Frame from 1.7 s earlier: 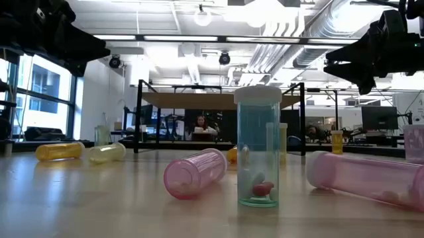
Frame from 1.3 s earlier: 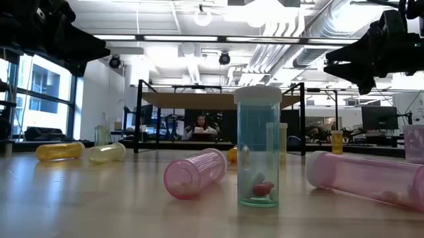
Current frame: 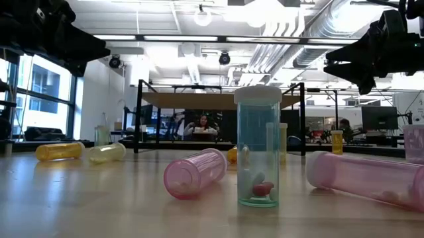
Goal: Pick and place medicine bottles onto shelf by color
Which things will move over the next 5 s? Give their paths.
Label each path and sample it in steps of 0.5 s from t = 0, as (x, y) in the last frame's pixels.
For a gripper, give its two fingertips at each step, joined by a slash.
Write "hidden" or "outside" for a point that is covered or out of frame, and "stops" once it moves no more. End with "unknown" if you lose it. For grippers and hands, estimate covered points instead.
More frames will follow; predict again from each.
robot's left gripper: (111, 54)/(107, 48) (111, 54)/(107, 48) (111, 55)/(108, 47) (109, 62)/(106, 53) (106, 76)/(101, 62) (111, 52)/(108, 40) (107, 70)/(107, 63) (96, 92)/(105, 87) (94, 106)/(105, 105) (93, 120)/(104, 122) (98, 128)/(108, 131)

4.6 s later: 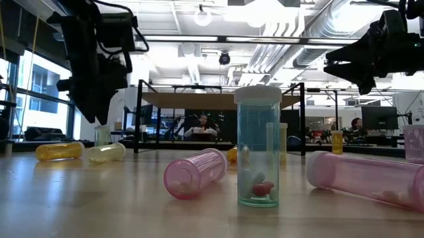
pale yellow pill bottle: (103, 141) (103, 141) (103, 141) (104, 141) (102, 135) (110, 111) (124, 78) (139, 44) (158, 29) (178, 43) (177, 69)
robot's left gripper: (93, 122)/(103, 124) (97, 128)/(108, 132) (100, 130)/(105, 133) (103, 131)/(107, 133) (101, 129)/(105, 130) (100, 108)/(104, 109) (119, 83)/(124, 84) (134, 49)/(139, 48) (148, 9)/(154, 7) (178, 39)/(183, 37) (173, 69)/(177, 69)

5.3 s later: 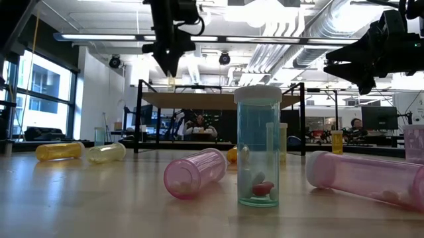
pale yellow pill bottle: (171, 80) (170, 85) (171, 89) stops
robot's left gripper: (168, 76)/(173, 76) (167, 83)/(172, 83) (166, 85)/(171, 86) (166, 85)/(171, 86) (166, 85)/(174, 86) (173, 73)/(181, 73) (178, 45)/(185, 43) (175, 20)/(181, 15) (171, 25)/(177, 17) (176, 22)/(181, 9) (180, 29)/(185, 14)
robot's right gripper: (325, 59)/(323, 70) (325, 59)/(323, 70) (325, 59)/(323, 70) (325, 59)/(323, 70) (325, 59)/(323, 71) (325, 59)/(323, 70) (325, 59)/(323, 70) (325, 59)/(323, 71) (325, 59)/(323, 70) (325, 59)/(323, 70) (327, 39)/(323, 55)

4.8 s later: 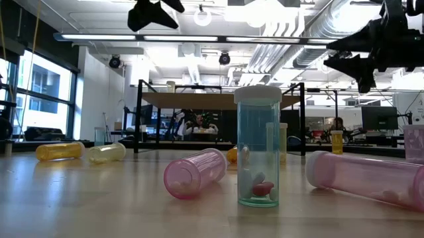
pink pill bottle: (415, 147) (415, 147) (415, 147) (415, 147) (415, 147) (415, 147) (415, 147) (415, 147) (415, 147) (416, 147) (402, 129)
robot's left gripper: (177, 27)/(182, 13) (189, 16)/outside (190, 18)/outside (190, 20)/(193, 2) stops
robot's right gripper: (325, 48)/(323, 63) (334, 10)/(329, 27) (342, 1)/(340, 18) (350, 43)/(353, 58) (367, 62)/(375, 77) (395, 78)/(406, 90) (407, 101)/outside (408, 122)/outside (405, 136)/outside (410, 139)/(423, 137) (404, 125)/(414, 125)

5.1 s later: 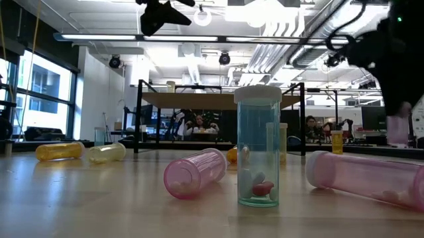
pink pill bottle: (398, 124) (332, 86) (290, 54) (273, 36) (270, 31) (268, 56) (265, 78) hidden hidden hidden hidden
robot's left gripper: (190, 24)/(193, 8) (189, 37)/(194, 24) (187, 44)/(192, 33) (186, 46)/(189, 36) (182, 49)/(186, 40) (182, 50)/(186, 40) (182, 50)/(186, 40) (182, 50)/(186, 40) (179, 53)/(183, 44) stops
robot's right gripper: (390, 116)/(399, 117) (325, 78)/(332, 82) (285, 45)/(291, 50) (273, 29)/(278, 33) (269, 23)/(273, 25) (264, 54)/(268, 55) (262, 83)/(265, 83) (261, 88)/(264, 88) stops

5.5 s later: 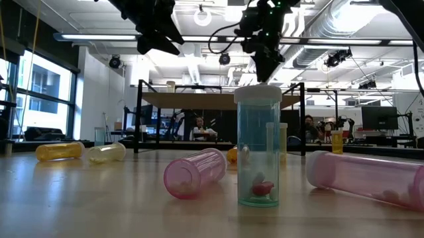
orange pill bottle: (60, 151) (60, 151) (60, 151) (60, 151) (60, 151) (60, 151) (60, 151) (60, 151) (88, 120) (135, 69) (172, 27)
robot's left gripper: (178, 54)/(182, 44) (169, 58)/(173, 49) (135, 62)/(141, 52) (98, 63)/(105, 55) (58, 86)/(71, 80) (46, 121)/(64, 116) (43, 146)/(62, 145) (37, 160)/(51, 161) (44, 149)/(51, 149) (130, 85)/(135, 77) (177, 37)/(179, 29)
robot's right gripper: (259, 82)/(264, 83) (259, 67)/(264, 69) (254, 53)/(260, 56) (250, 50)/(256, 54) (249, 50)/(254, 53) (245, 48)/(251, 52) (244, 48)/(250, 51) (244, 48)/(250, 51) (241, 43)/(245, 48) (239, 40)/(243, 46) (231, 30)/(234, 38)

